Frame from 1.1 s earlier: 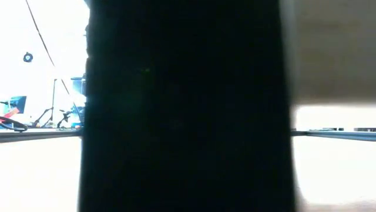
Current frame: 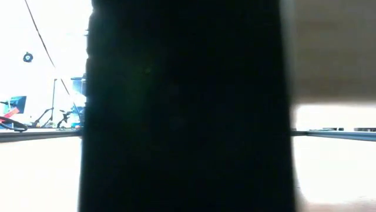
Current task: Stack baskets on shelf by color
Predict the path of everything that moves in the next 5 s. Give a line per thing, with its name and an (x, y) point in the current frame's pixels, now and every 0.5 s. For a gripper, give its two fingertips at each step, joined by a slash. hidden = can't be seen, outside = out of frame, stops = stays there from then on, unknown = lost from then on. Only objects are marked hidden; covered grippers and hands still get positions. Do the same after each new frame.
robot's left gripper: (158, 13)/outside outside outside (185, 5)/outside (195, 13)/outside (194, 16)/outside (190, 22)/(191, 16) (129, 30)/(129, 30) (95, 39)/(95, 39) (88, 41)/(88, 41) (88, 52)/(88, 52)
robot's right gripper: outside outside outside (313, 24)/(313, 24) (298, 50)/(298, 50) (298, 55)/(297, 55) stops

